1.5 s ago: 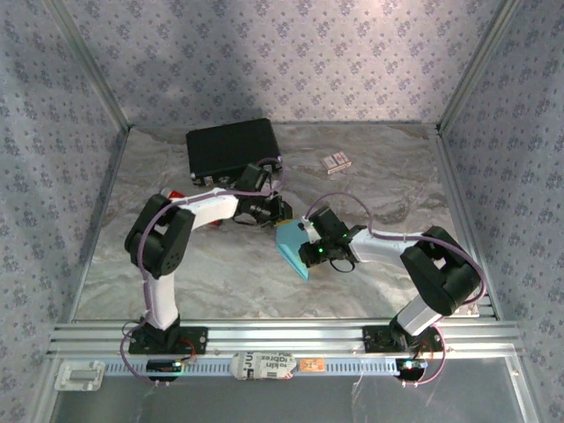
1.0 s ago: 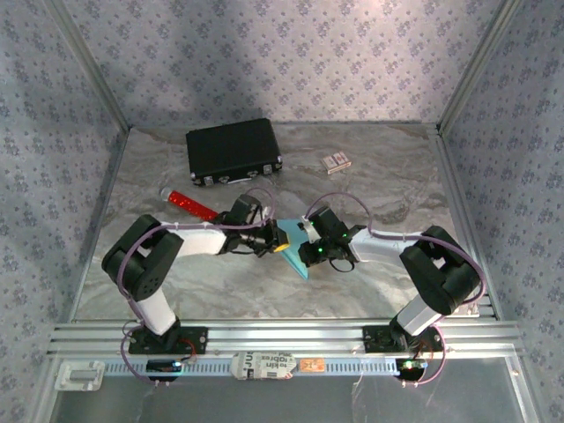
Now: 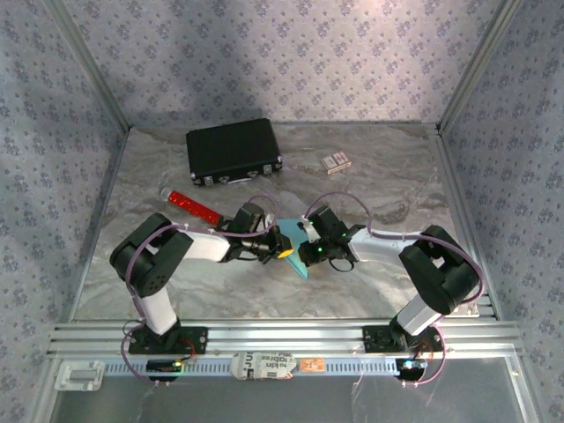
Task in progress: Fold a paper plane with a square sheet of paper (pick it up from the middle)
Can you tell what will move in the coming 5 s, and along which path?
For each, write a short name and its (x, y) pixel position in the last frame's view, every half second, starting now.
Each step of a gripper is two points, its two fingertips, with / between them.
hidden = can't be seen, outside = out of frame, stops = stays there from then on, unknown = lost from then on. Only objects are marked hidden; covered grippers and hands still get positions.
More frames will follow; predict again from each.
robot's right gripper: (302, 255)/(302, 255) (302, 255)/(302, 255) (301, 251)/(308, 249) (296, 257)/(298, 256) (290, 265)/(291, 265) (291, 266)/(292, 266) (293, 267)/(294, 267) (295, 267)/(298, 267) (301, 270)/(303, 270) (308, 276)/(310, 275) (310, 270)/(312, 270)

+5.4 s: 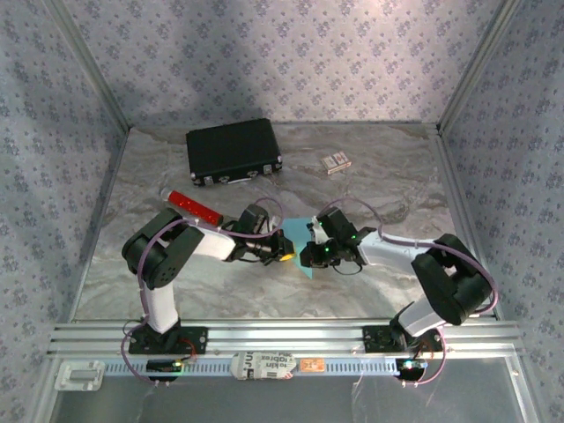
robot's left gripper: (295, 253)/(295, 253) (294, 251)/(294, 251) (298, 255)/(298, 255) (298, 257)/(298, 257) (298, 257)/(298, 257) (298, 257)/(298, 257) (295, 254)/(295, 254) (288, 248)/(288, 248) (283, 243)/(283, 243) (289, 239)/(289, 239) (291, 244)/(291, 244)

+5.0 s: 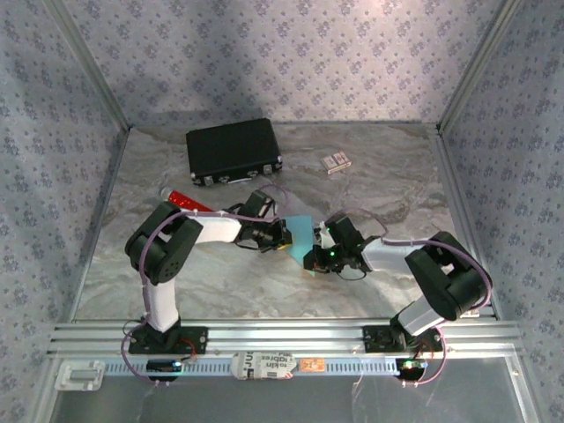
robot's left gripper: (291, 244)/(291, 244) (291, 244)/(291, 244) (291, 244)/(291, 244) (291, 244)/(291, 244) (291, 244)/(291, 244) (290, 244)/(290, 244) (287, 244)/(288, 244) (280, 234)/(287, 230) (274, 237)/(283, 231) (272, 238)/(282, 231) (275, 234)/(285, 226)
robot's right gripper: (303, 266)/(304, 266) (291, 253)/(292, 253) (294, 256)/(295, 256) (301, 262)/(303, 263) (308, 271)/(310, 272) (308, 258)/(311, 258) (307, 264)/(308, 264) (308, 261)/(311, 262) (309, 245)/(316, 247) (307, 242)/(309, 243) (309, 240)/(310, 241)

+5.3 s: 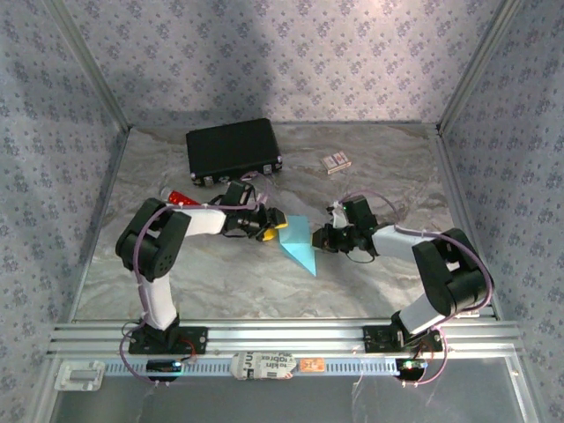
light blue paper sheet: (298, 241) (299, 241) (294, 244) (292, 244) (291, 244) (291, 243) (291, 242) (291, 242) (289, 244) (286, 243) (284, 240)
robot's left gripper: (278, 233)/(287, 225) (287, 225)/(287, 225) (280, 231)/(280, 231) (276, 231)/(278, 228) (280, 227)/(280, 227) (281, 227)/(281, 227) (281, 227)/(281, 227) (280, 227)/(280, 227) (277, 229)/(282, 223) (266, 225)/(275, 213) (263, 229)/(271, 219)
robot's right gripper: (311, 242)/(312, 243) (314, 240)/(322, 243) (312, 240)/(330, 238) (297, 259)/(309, 249) (294, 266)/(304, 255) (299, 263)/(307, 255) (301, 260)/(306, 255) (303, 260)/(306, 257) (302, 259)/(303, 258) (299, 259)/(301, 258) (296, 257)/(298, 256)

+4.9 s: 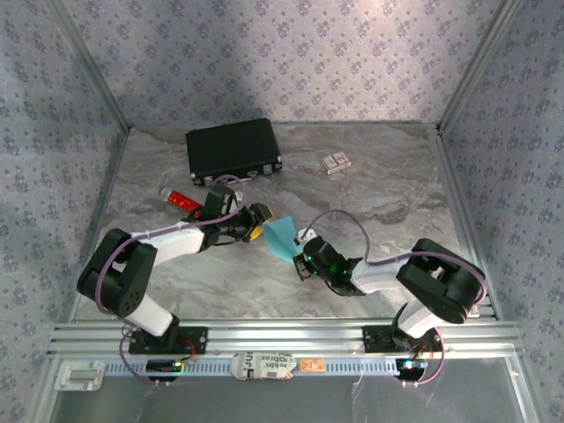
robot's left gripper: (263, 229)/(272, 217) (266, 232)/(267, 231) (279, 235)/(279, 235) (287, 234)/(287, 234) stops

